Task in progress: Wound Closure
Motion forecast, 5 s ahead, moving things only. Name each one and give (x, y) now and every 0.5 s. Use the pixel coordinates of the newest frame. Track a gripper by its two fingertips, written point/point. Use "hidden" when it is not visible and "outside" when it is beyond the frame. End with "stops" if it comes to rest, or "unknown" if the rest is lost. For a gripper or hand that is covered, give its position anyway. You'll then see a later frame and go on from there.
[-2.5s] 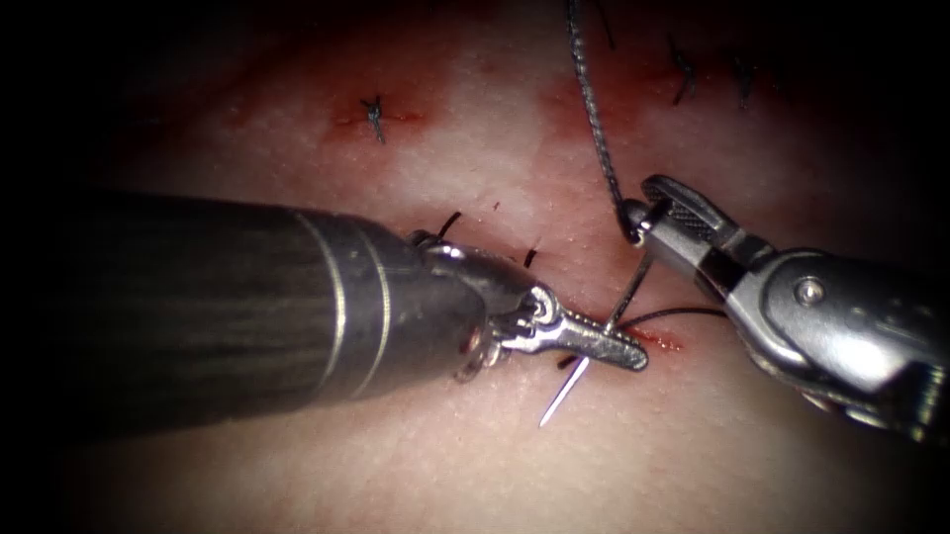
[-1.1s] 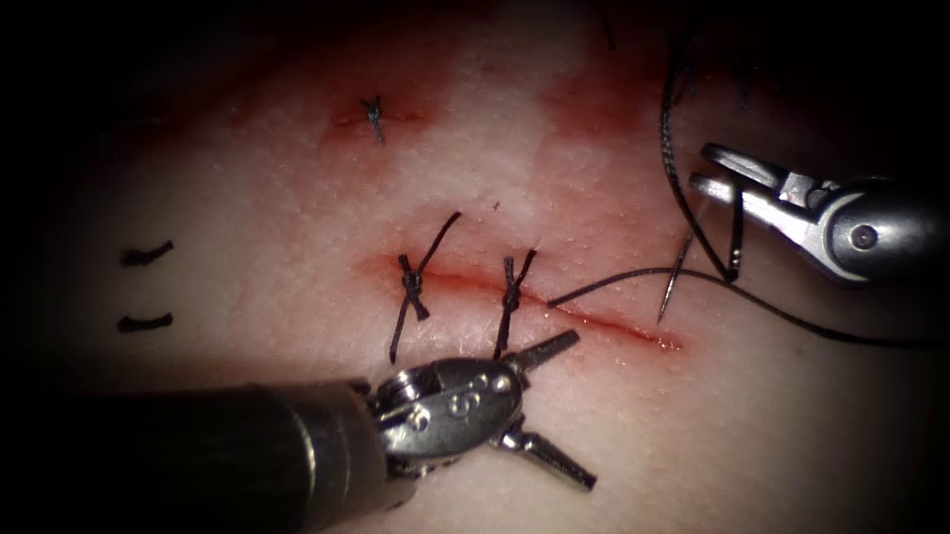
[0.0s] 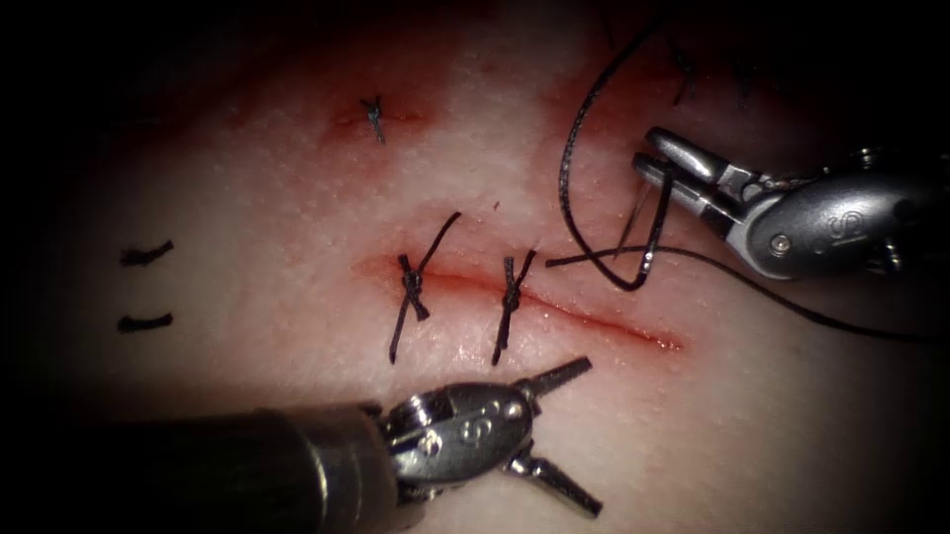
curved suture needle: (644, 225) (641, 228) (637, 252) (613, 301) (620, 305) (619, 290) (608, 246) (626, 231) (625, 228) (658, 225) (678, 249)
black suture thread: (626, 215) (623, 217) (616, 227) (563, 227) (570, 230) (576, 221) (578, 195) (638, 172) (640, 168) (687, 214) (732, 233)
left gripper: (588, 362)/(598, 510) (589, 356)/(600, 503) (582, 349)/(592, 491) (580, 355)/(589, 488) (569, 366)/(580, 488) (561, 374)/(572, 489) (559, 377)/(567, 491) (553, 378)/(561, 491) stops
right gripper: (649, 135)/(635, 160) (647, 142)/(632, 169) (637, 171)/(623, 196) (610, 218)/(598, 243) (618, 224)/(605, 250) (612, 213)/(599, 241) (587, 179)/(573, 208) (589, 184)/(576, 206) (606, 188)/(592, 206) (629, 143)/(604, 213) (639, 168)/(628, 257)

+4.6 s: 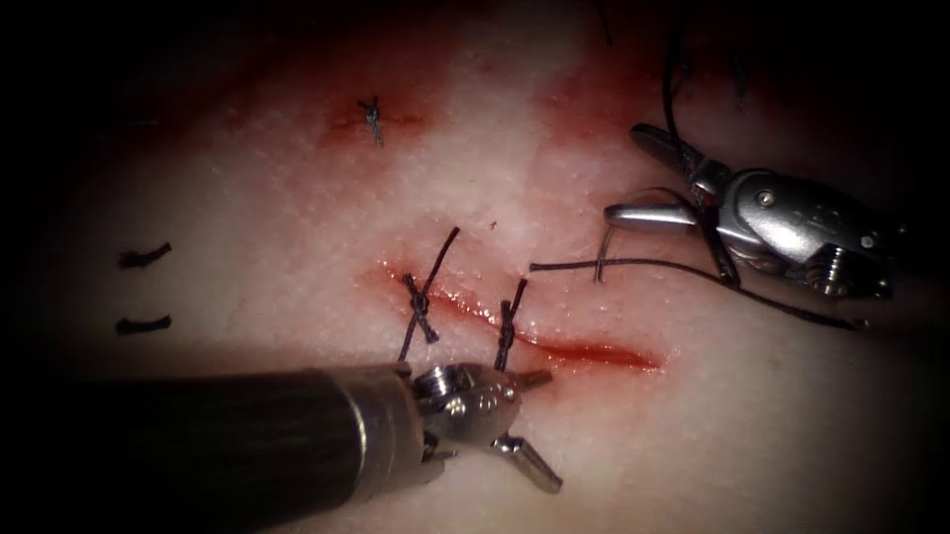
curved suture needle: (667, 224) (681, 255) (681, 259) (680, 262) (672, 266) (667, 270) (667, 270) (663, 255) (648, 257) (627, 279) (607, 300)
black suture thread: (699, 225) (741, 234) (745, 238) (742, 241) (717, 250) (698, 258) (698, 258) (698, 247) (667, 240) (615, 239) (563, 238)
right gripper: (634, 132)/(606, 215) (640, 177)/(634, 267) (712, 160)/(686, 252) (705, 169)/(675, 256) (718, 160)/(695, 223) (722, 157)/(703, 206) (689, 177)/(661, 256) (665, 191)/(645, 243) (648, 201)/(634, 240) (632, 212)/(613, 272) (616, 223)/(593, 303)

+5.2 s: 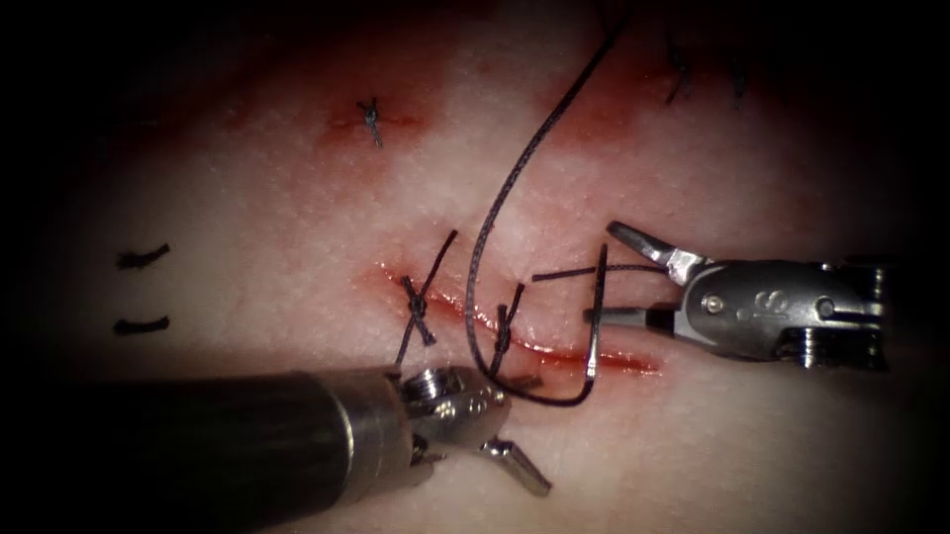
curved suture needle: (598, 309) (598, 305) (598, 299) (595, 283) (593, 266) (597, 255) (605, 248) (611, 240) (616, 231) (625, 224) (630, 224)
black suture thread: (542, 237) (558, 237) (574, 237) (585, 237) (597, 236) (611, 236) (628, 237) (635, 232) (640, 226) (648, 221) (649, 218)
left gripper: (539, 381)/(546, 491) (538, 381)/(546, 491) (537, 382)/(546, 491) (538, 383)/(546, 493) (539, 385)/(545, 495) (540, 386)/(546, 496) (541, 387)/(547, 497) (545, 388)/(552, 498) (551, 389)/(559, 499) (561, 389)/(569, 500) (567, 391)/(577, 502)
right gripper: (610, 227)/(585, 316) (605, 221)/(590, 309) (599, 215)/(592, 297) (587, 210)/(581, 269) (576, 204)/(570, 241) (579, 193)/(571, 222) (593, 178)/(580, 207) (601, 167)/(586, 197) (609, 157)/(593, 187) (620, 151)/(602, 179) (623, 151)/(607, 179)

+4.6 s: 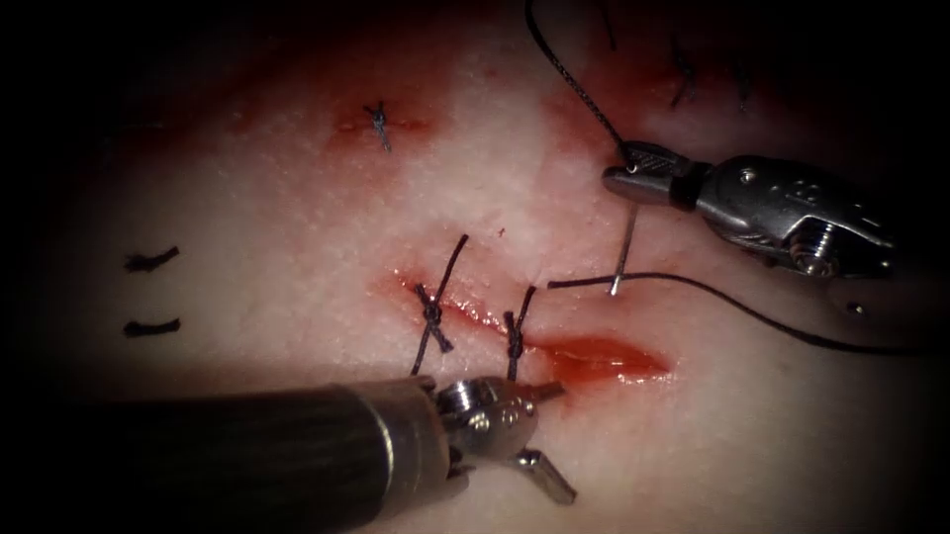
curved suture needle: (626, 223) (631, 224) (632, 233) (619, 228) (601, 233) (597, 266) (595, 316) (589, 348) (584, 359) (586, 340) (590, 328)
black suture thread: (650, 220) (649, 218) (653, 224) (646, 224) (633, 225) (628, 228) (628, 228) (614, 215) (608, 219) (633, 213) (632, 200)
left gripper: (563, 389)/(572, 500) (568, 392)/(579, 503) (573, 427)/(577, 532) (570, 414)/(571, 524) (568, 410)/(567, 522) (564, 408)/(562, 519) (563, 406)/(559, 518) (561, 406)/(557, 517) (556, 410)/(553, 519) (554, 419)/(540, 488) (557, 397)/(541, 464)
right gripper: (622, 150)/(604, 178) (623, 151)/(607, 179) (629, 156)/(616, 179) (607, 154)/(595, 177) (582, 163)/(570, 186) (579, 182)/(568, 204) (583, 220)/(572, 241) (587, 273)/(577, 291) (585, 292)/(579, 311) (649, 228)/(655, 268) (667, 232)/(672, 267)

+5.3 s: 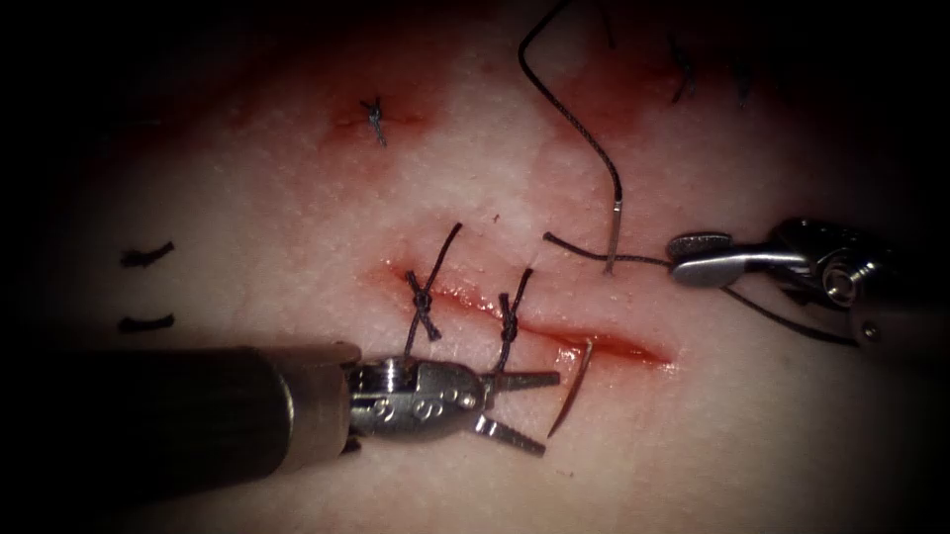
curved suture needle: (592, 322) (596, 316) (593, 330) (580, 378) (567, 425) (605, 301) (645, 182) (643, 254) (643, 297) (645, 301) (650, 303)
black suture thread: (626, 193) (627, 192) (628, 197) (629, 211) (631, 224) (648, 225) (663, 223) (650, 223) (641, 222) stops
left gripper: (560, 378)/(543, 451) (586, 371)/(573, 437) (598, 391)/(588, 445) (586, 444)/(578, 485) (574, 497)/(568, 526) (626, 383)/(623, 416) (679, 273)/(678, 312) (673, 346)/(672, 381) (671, 393)/(670, 425) (673, 400)/(673, 432) (656, 391)/(657, 448)
right gripper: (668, 246)/(671, 274) (661, 250)/(663, 277) (658, 255)/(659, 278) (664, 258)/(663, 277) (670, 262)/(667, 276) (706, 248)/(712, 278) (733, 236)/(745, 281) (693, 253)/(695, 282) (653, 260)/(648, 279) (615, 257)/(610, 271) (604, 253)/(601, 262)

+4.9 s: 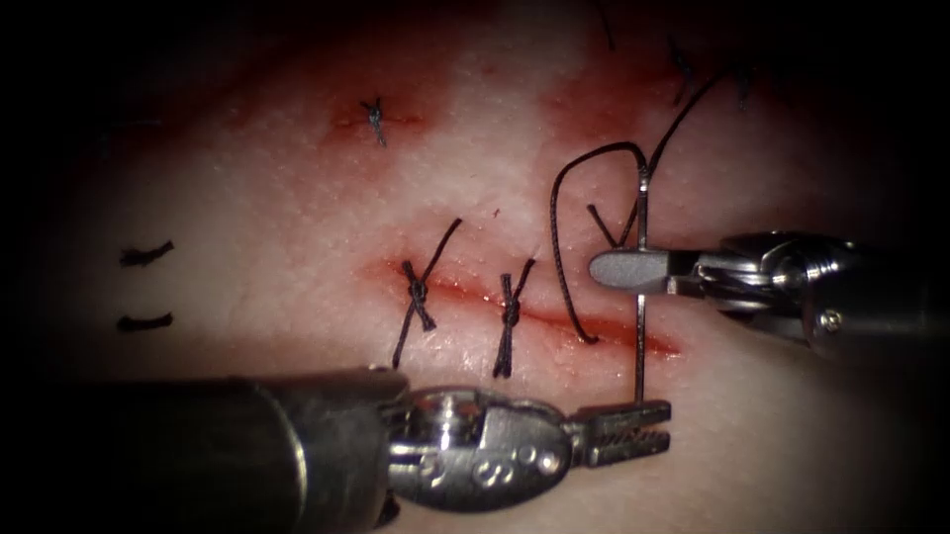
curved suture needle: (641, 311) (684, 268) (684, 252) (679, 270) (661, 294) (650, 292) (653, 264) (653, 258) (627, 255) (610, 275) (603, 300)
black suture thread: (628, 217) (663, 245) (660, 239) (654, 238) (644, 232) (643, 231) (667, 251) (663, 252) (657, 255) (652, 253) (644, 252)
left gripper: (669, 409)/(669, 441) (601, 319)/(607, 478) (557, 340)/(557, 356) (571, 350)/(567, 364) (585, 334)/(579, 346) (580, 325)/(573, 340) (579, 329)/(568, 352) (574, 326)/(555, 365) (573, 327)/(554, 367) (565, 325)/(551, 370) (562, 313)/(552, 372)
right gripper: (594, 263)/(591, 271) (646, 217)/(643, 224) (650, 174)/(645, 188) (643, 179)/(639, 197) (627, 190)/(621, 212) (628, 178)/(619, 205) (647, 150)/(635, 178) (656, 144)/(643, 175) (637, 154)/(618, 184) (614, 179)/(598, 207) (597, 214)/(582, 241)

